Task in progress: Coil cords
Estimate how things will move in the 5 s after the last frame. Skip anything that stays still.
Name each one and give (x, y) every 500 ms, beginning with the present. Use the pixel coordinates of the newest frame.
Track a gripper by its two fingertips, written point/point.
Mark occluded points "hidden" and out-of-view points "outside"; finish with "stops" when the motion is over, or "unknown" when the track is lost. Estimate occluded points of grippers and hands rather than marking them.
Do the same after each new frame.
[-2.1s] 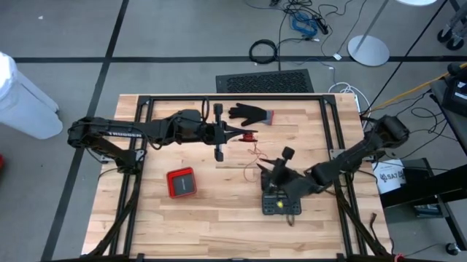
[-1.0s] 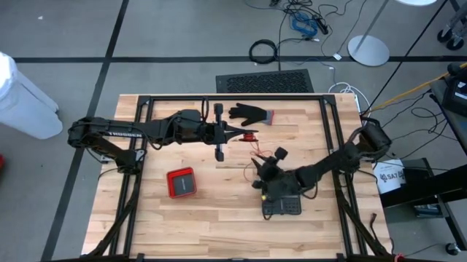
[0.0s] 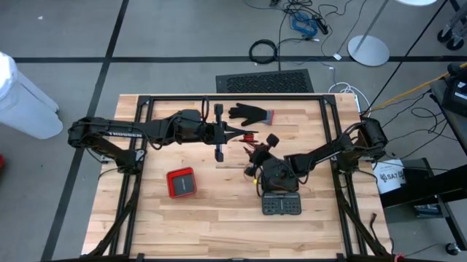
robot's right gripper: (245, 146)/(248, 143) (242, 147)/(242, 147) (254, 199)/(254, 199) (290, 239)/(290, 239) (323, 257)/(323, 257) (326, 258)/(326, 258) (304, 238)/(305, 237) (279, 194)/(281, 188) (260, 163)/(264, 158) (260, 155)/(262, 153) (257, 144)/(257, 144)

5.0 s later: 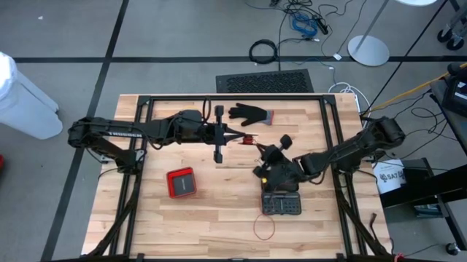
spool of red wire: (248, 140) (251, 140) (251, 140) (253, 139) (256, 139) (258, 138) stops
robot's left gripper: (245, 133)/(245, 133) (248, 133)/(248, 133) (248, 134)/(248, 134) (247, 134)/(247, 134) (251, 135)/(251, 135) (254, 132)/(254, 132) (252, 135)/(252, 135) (251, 133)/(251, 133) (256, 135)/(256, 135) stops
robot's right gripper: (257, 144)/(257, 144) (241, 141)/(241, 141) (240, 142)/(240, 142) (263, 139)/(263, 139) (265, 137)/(266, 137) (263, 143)/(264, 141) (262, 148)/(264, 146) (260, 145)/(260, 145) (258, 154)/(258, 154) (264, 156)/(264, 156) (252, 148)/(252, 148)

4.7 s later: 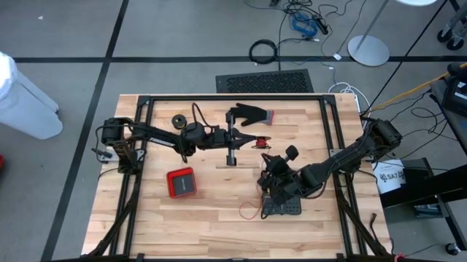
spool of red wire: (261, 143) (261, 139) (263, 142) (263, 146) (263, 150) stops
robot's left gripper: (255, 137)/(255, 137) (256, 134)/(256, 134) (258, 138)/(258, 138) (258, 141)/(258, 141) (259, 145)/(259, 145) stops
robot's right gripper: (263, 153)/(263, 153) (250, 145)/(250, 145) (246, 144)/(246, 144) (253, 150)/(253, 150) (269, 160)/(269, 160) (281, 160)/(281, 160) (275, 163)/(275, 162) (272, 167)/(273, 166) (266, 170)/(267, 169) (265, 167)/(269, 163) (266, 162)/(268, 160)

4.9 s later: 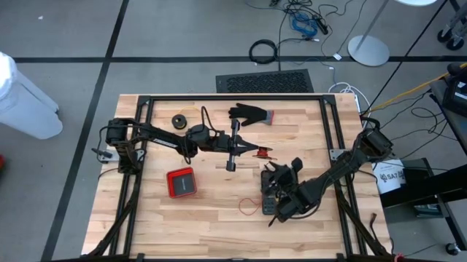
robot's right gripper: (266, 164)/(269, 161) (257, 156)/(257, 156) (250, 153)/(250, 153) (250, 151)/(250, 151) (275, 153)/(275, 153) (277, 153)/(277, 153) (272, 164)/(273, 163) (273, 165)/(274, 164) (274, 167)/(277, 165) (273, 161)/(275, 159) (261, 158)/(261, 158)

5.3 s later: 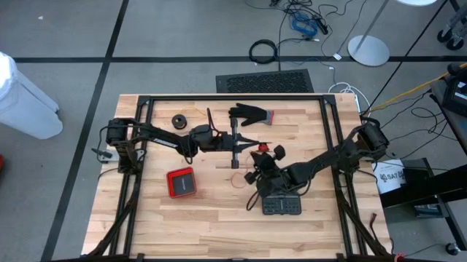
robot's right gripper: (252, 153)/(252, 153) (248, 147)/(248, 147) (251, 146)/(251, 146) (266, 148)/(266, 148) (279, 152)/(279, 152) (282, 156)/(282, 156) (264, 157)/(264, 157) (249, 151)/(249, 151) (257, 147)/(257, 147) (276, 148)/(276, 148) (277, 150)/(277, 149)

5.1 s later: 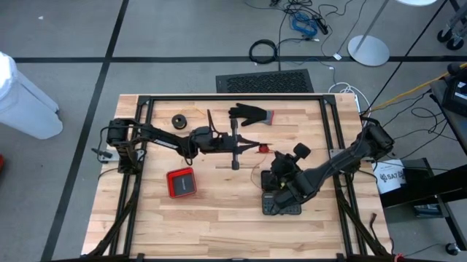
robot's right gripper: (277, 152)/(277, 151) (279, 158)/(279, 158) (274, 166)/(275, 165) (271, 170)/(274, 167) (271, 164)/(273, 162) (259, 158)/(259, 158) (252, 149)/(252, 149) (249, 148)/(249, 148) (271, 147)/(271, 147) (278, 147)/(278, 147) (275, 150)/(276, 150)

